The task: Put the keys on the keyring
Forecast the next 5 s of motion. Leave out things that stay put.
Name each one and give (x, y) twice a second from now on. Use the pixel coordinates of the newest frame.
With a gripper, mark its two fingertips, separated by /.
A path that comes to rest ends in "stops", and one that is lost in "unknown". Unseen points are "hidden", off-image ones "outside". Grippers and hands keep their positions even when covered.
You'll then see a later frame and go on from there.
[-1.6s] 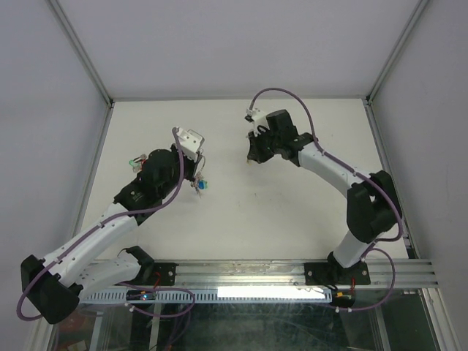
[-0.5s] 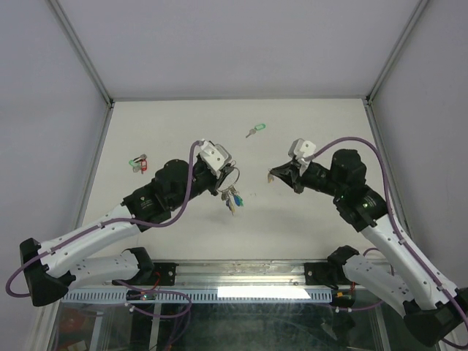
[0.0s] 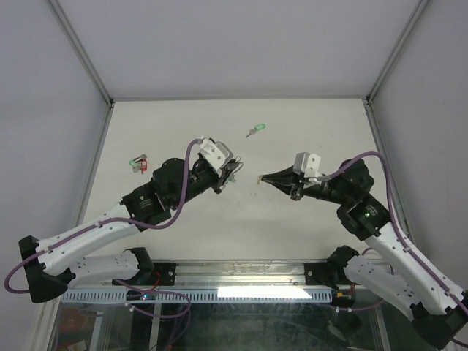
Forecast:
large metal keyring with keys: (233, 171) (236, 181) (240, 191) (235, 188) (236, 190) (236, 188) (234, 186) (234, 187) (234, 187) (232, 183) (233, 182)
yellow-tagged key: (260, 179) (253, 181) (247, 184) (245, 180) (243, 178) (242, 177) (241, 175) hidden hidden hidden (243, 168)
robot's left gripper: (237, 162)/(239, 163) (242, 171)/(244, 173) (238, 173)/(240, 174) stops
robot's right gripper: (261, 177)/(261, 177) (249, 177)/(249, 177) (247, 182)/(247, 182) (246, 179)/(246, 179) (244, 177)/(244, 177) (242, 176)/(242, 176) (241, 174)/(241, 174) (240, 174)/(240, 174) (238, 170)/(238, 170) (241, 166)/(241, 166) (245, 164)/(245, 164)

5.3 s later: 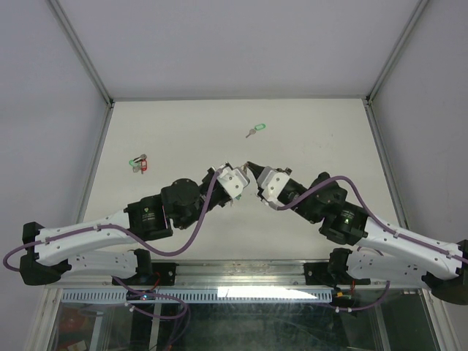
large metal keyring with keys: (235, 184) (237, 188) (240, 205) (237, 197) (236, 194) (235, 195) (235, 195) (235, 195) (236, 194) stops
yellow-tagged key: (246, 167) (248, 174) (253, 192) (247, 184) (243, 180) (239, 180) hidden (235, 183) stops
robot's left gripper: (241, 171)/(242, 173) (243, 174)/(244, 176) (248, 191)/(249, 193) (242, 185)/(243, 187) (241, 180)/(242, 181) (239, 180)/(241, 181) (239, 179)/(241, 181) (232, 179)/(238, 186) (227, 183)/(234, 190) (229, 186)/(233, 190) (231, 188)/(232, 189)
robot's right gripper: (248, 161)/(248, 161) (250, 164)/(250, 164) (256, 166)/(257, 166) (259, 164)/(266, 158) (244, 172)/(252, 171) (240, 173)/(245, 172) (237, 173)/(237, 173) stops

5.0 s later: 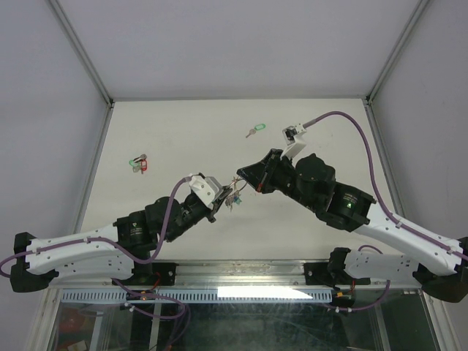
large metal keyring with keys: (235, 191) (233, 194) (230, 195) (228, 186) (229, 173) (234, 170) (234, 177) (232, 181) (233, 178) (236, 171) (237, 167)
yellow-tagged key: (234, 184) (237, 192) (238, 201) (233, 192) (235, 182) (240, 181) (237, 185) (231, 192) (229, 192) (231, 186) (233, 182)
robot's left gripper: (231, 188)/(232, 189) (230, 190)/(230, 191) (226, 190)/(227, 191) (222, 183)/(222, 184) (224, 162)/(224, 163) (231, 162)/(232, 163) (229, 169)/(229, 170) (229, 175)/(229, 176) (221, 167)/(226, 181) (212, 163)/(219, 175) (219, 166)/(226, 176)
robot's right gripper: (239, 170)/(239, 170) (248, 165)/(253, 165) (266, 165)/(276, 163) (257, 188)/(262, 181) (247, 196)/(249, 190) (243, 195)/(248, 183) (241, 170)/(253, 153) (233, 170)/(237, 162) (234, 167)/(235, 166) (246, 158)/(246, 157) (242, 157)/(243, 156)

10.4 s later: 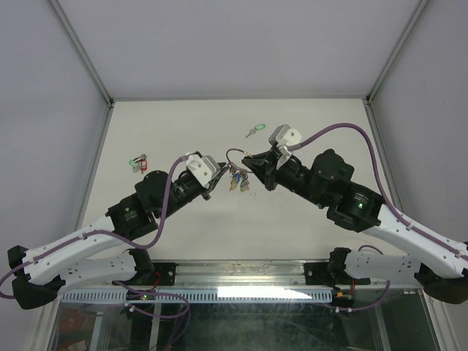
large metal keyring with keys: (239, 167) (238, 168) (238, 168) (240, 169) (241, 168) (241, 168) (242, 168) (242, 168) (242, 169) (238, 169) (215, 173)
yellow-tagged key: (233, 184) (233, 185) (234, 185) (237, 186) (236, 186) (238, 187) (239, 188) (238, 186) (240, 186) (236, 186) (217, 173)
robot's left gripper: (227, 164)/(229, 166) (228, 161)/(231, 165) (227, 160)/(232, 165) (230, 161)/(235, 167) (231, 163)/(234, 167) (233, 162)/(237, 167) (234, 167)/(239, 172) (234, 164)/(237, 168) (236, 166)/(237, 167) (226, 161)/(227, 162) (210, 159)/(210, 160)

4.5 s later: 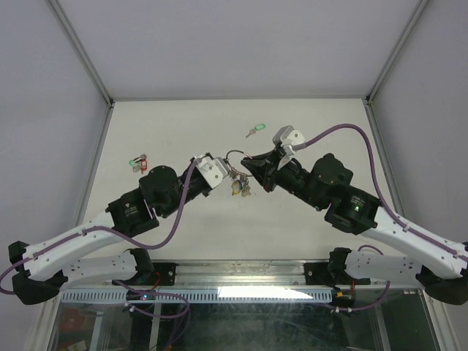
large metal keyring with keys: (238, 169) (214, 173) (207, 181) (203, 191) (209, 194) (220, 188) (224, 188) (225, 188) (226, 182) (233, 176) (241, 174)
yellow-tagged key: (235, 186) (216, 173) (213, 188) hidden hidden (226, 195) (227, 196) (229, 197) (229, 191) (238, 187) (247, 188)
robot's left gripper: (226, 160)/(226, 161) (209, 160)/(210, 161) (202, 166)/(202, 167) (195, 179)/(194, 180) (203, 169)/(202, 169) (217, 167)/(216, 168) (218, 168)/(217, 169) (218, 168)/(218, 169) (221, 164)/(217, 166) (210, 146)/(212, 170) (200, 134)/(226, 164)
robot's right gripper: (242, 159)/(243, 158) (245, 158)/(249, 154) (250, 163)/(253, 159) (249, 163)/(252, 161) (235, 179)/(239, 170) (234, 181)/(238, 167) (221, 184)/(226, 170) (214, 180)/(217, 171) (215, 171)/(215, 170) (228, 164)/(228, 164) (238, 158)/(238, 158)

